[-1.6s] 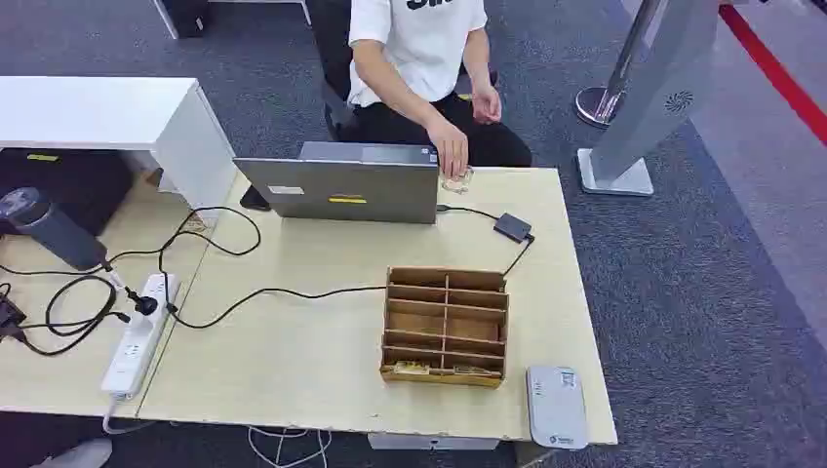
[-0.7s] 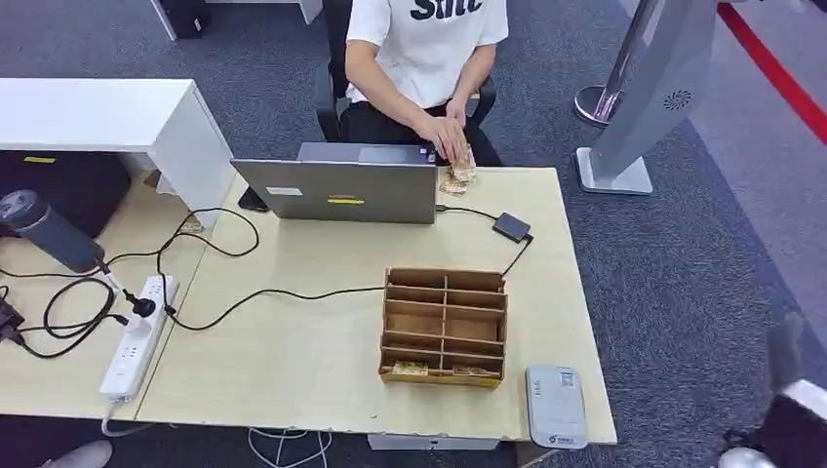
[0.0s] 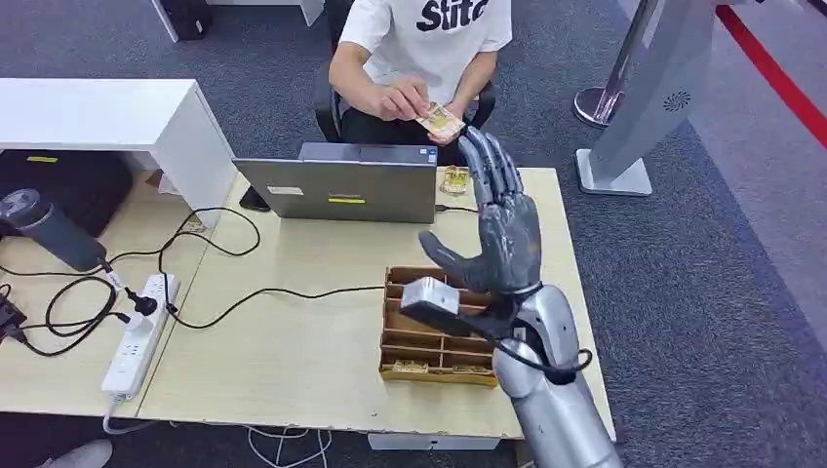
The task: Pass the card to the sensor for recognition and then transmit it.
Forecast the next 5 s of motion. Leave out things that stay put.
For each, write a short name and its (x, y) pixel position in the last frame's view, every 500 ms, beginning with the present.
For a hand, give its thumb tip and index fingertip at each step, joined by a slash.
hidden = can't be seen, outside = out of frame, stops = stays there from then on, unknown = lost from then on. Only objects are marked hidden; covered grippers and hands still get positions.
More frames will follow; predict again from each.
beige printed card: (441, 123) (441, 131) (441, 139) (441, 147) (518, 193) (588, 247) (621, 284) (645, 312) (645, 365) (624, 393) (604, 395)
grey robot hand: (423, 235)/(463, 137) (427, 208)/(458, 136) (432, 180)/(453, 135) (437, 153)/(448, 134) (514, 196)/(526, 180) (583, 250)/(597, 236) (616, 288)/(629, 272) (640, 317)/(651, 299) (643, 370)/(651, 349) (622, 398)/(627, 373) (603, 400)/(604, 376)
human hand on the left: (411, 114)/(425, 114) (394, 112)/(401, 115) (377, 111)/(376, 117) (360, 110)/(351, 119) (275, 154)/(252, 156) (274, 156)/(248, 158) (274, 156)/(248, 158) (274, 155)/(249, 158) (269, 148)/(250, 156) (272, 152)/(251, 157) (285, 147)/(266, 153)
human hand on the right: (437, 127)/(437, 141) (434, 128)/(433, 140) (431, 128)/(429, 140) (428, 129)/(425, 140) (410, 129)/(408, 139) (395, 129)/(393, 139) (410, 125)/(409, 134) (441, 119)/(440, 128) (442, 119)/(442, 130) (412, 126)/(414, 138) (406, 130)/(410, 143)

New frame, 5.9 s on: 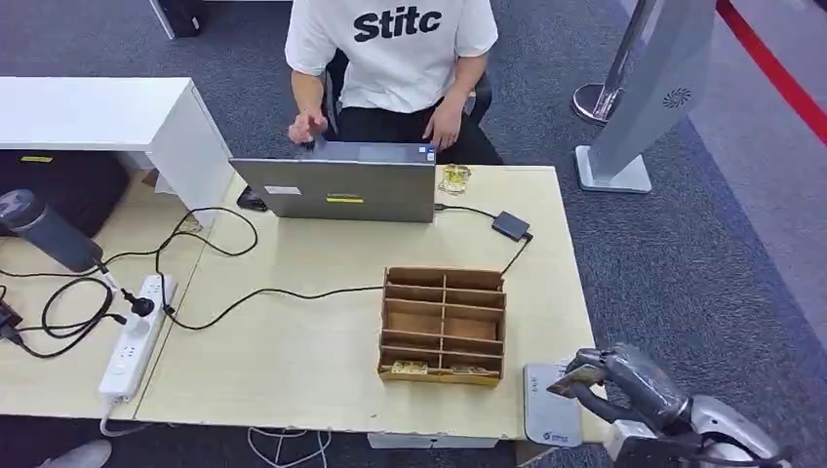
beige printed card: (576, 380) (497, 267) (417, 153) (366, 83) hidden (442, 138) (454, 177) (456, 179) hidden hidden hidden
grey robot hand: (575, 385)/(572, 363) (494, 272)/(493, 249) (412, 160)/(413, 136) (358, 112)/(360, 65) (363, 214)/(362, 99) (434, 327)/(444, 234) (503, 363)/(518, 278) (505, 412)/(492, 334) (489, 437)/(455, 365) (467, 437)/(429, 369) (460, 428)/(422, 362)
human hand on the left: (319, 124)/(310, 140) (331, 104)/(327, 122) (343, 84)/(344, 104) (357, 77)/(361, 99) (398, 107)/(403, 122) (431, 137)/(438, 149) (439, 176)/(448, 185) (446, 178)/(459, 188) (444, 179)/(459, 190) (444, 177)/(460, 186) (446, 170)/(461, 178)
human hand on the right: (425, 134)/(433, 147) outside outside outside outside (417, 126)/(422, 140) (420, 136)/(428, 150) (417, 134)/(422, 148) (388, 137)/(397, 148) (391, 135)/(401, 146) (418, 128)/(427, 141)

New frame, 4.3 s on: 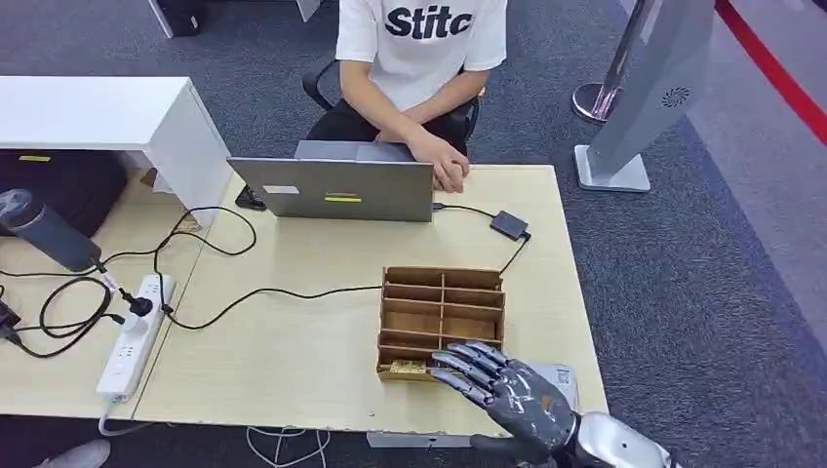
grey robot hand: (470, 441)/(432, 372) (463, 432)/(425, 366) (456, 423)/(419, 359) (441, 420)/(413, 349) (434, 405)/(421, 327) (439, 390)/(434, 311) (438, 391)/(436, 312) (436, 397)/(435, 319) (440, 395)/(438, 316) (448, 385)/(449, 307) (454, 377)/(457, 299)
human hand on the left: (443, 180)/(460, 190) (445, 173)/(461, 182) (447, 166)/(461, 173) (430, 130)/(439, 139) (398, 115)/(399, 126) (386, 129)/(384, 140) (414, 123)/(416, 135) (458, 151)/(472, 167) (454, 251)/(453, 261) (449, 273)/(435, 278) (446, 249)/(445, 259)
human hand on the right: (379, 138)/(389, 149) (405, 131)/(415, 143) (432, 124)/(440, 138) (444, 122)/(453, 139) (430, 128)/(439, 144) (417, 131)/(424, 144) (421, 133)/(428, 147) (433, 138)/(441, 153) stops

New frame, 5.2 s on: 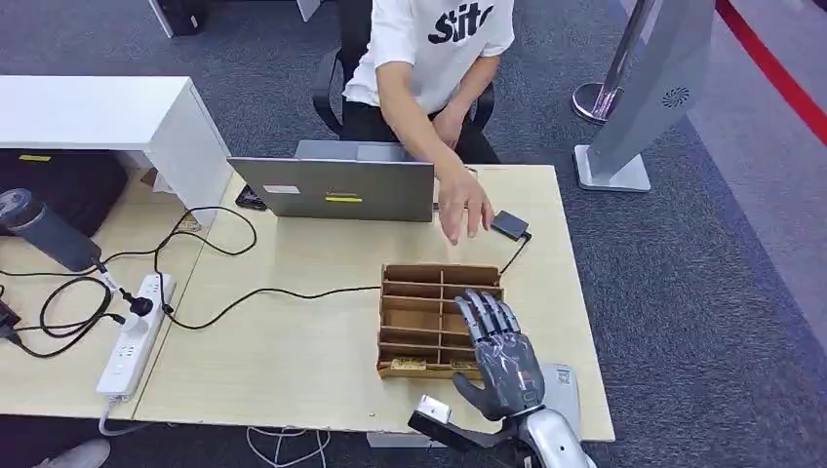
yellow printed card: (470, 367) (470, 367) (470, 367) (471, 367) (473, 366) (474, 366) (471, 362) (462, 327) (442, 243) (421, 146) (438, 156)
wooden compartment organizer: (441, 323) (441, 323) (441, 323) (441, 323) (441, 323) (441, 326) (444, 336) stops
grey robot hand: (455, 376)/(457, 299) (455, 380)/(457, 303) (461, 383)/(460, 308) (467, 382)/(466, 311) (469, 376)/(469, 328) (472, 370)/(472, 343) (477, 363)/(473, 342) (471, 325)/(466, 300) (451, 240)/(447, 219) (426, 146)/(426, 129) (539, 218)/(550, 194)
human hand on the left: (445, 229)/(454, 243) (440, 92)/(444, 105) (388, 99)/(388, 111) (391, 93)/(393, 105) (393, 95)/(394, 107) (394, 97)/(395, 109) (398, 96)/(400, 108) (412, 85)/(417, 97) (419, 90)/(422, 105) (402, 142)/(392, 156) (418, 155)/(418, 168)
human hand on the right: (432, 137)/(439, 153) (421, 138)/(431, 153) (418, 136)/(427, 150) (416, 131)/(423, 144) (413, 132)/(420, 144) (411, 133)/(417, 145) (408, 132)/(414, 144) (414, 133)/(422, 148) (435, 134)/(442, 149) (448, 124)/(454, 138) (450, 126)/(457, 140)

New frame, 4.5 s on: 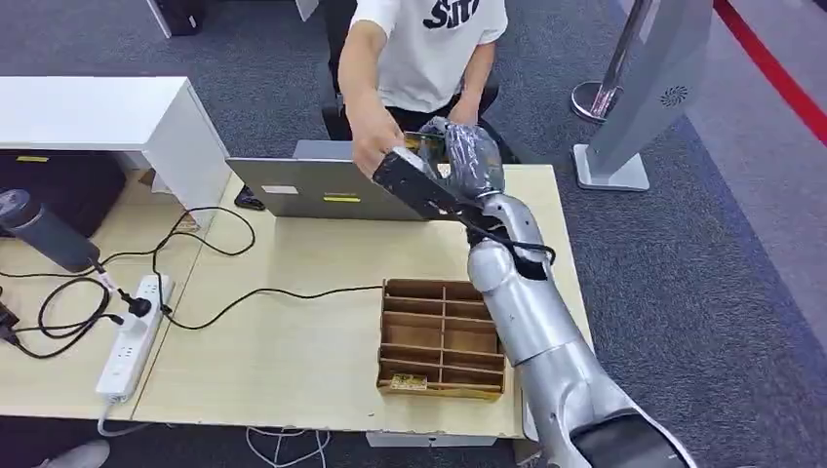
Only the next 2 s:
beige printed card: hidden hidden hidden (466, 154) (472, 119)
yellow printed card: (421, 146) (438, 156) (455, 166) (467, 149) (470, 114)
grey robot hand: (426, 146)/(426, 129) (539, 218)/(550, 194) (651, 290)/(674, 260) (718, 334)/(748, 299) outside
human hand on the left: (402, 142)/(392, 156) (418, 155)/(418, 168) (434, 167)/(445, 180) (452, 150)/(466, 163) (465, 114)/(473, 127)
human hand on the right: (448, 124)/(454, 138) (450, 126)/(457, 140) (452, 127)/(460, 142) (463, 122)/(462, 140) (477, 114)/(464, 134)

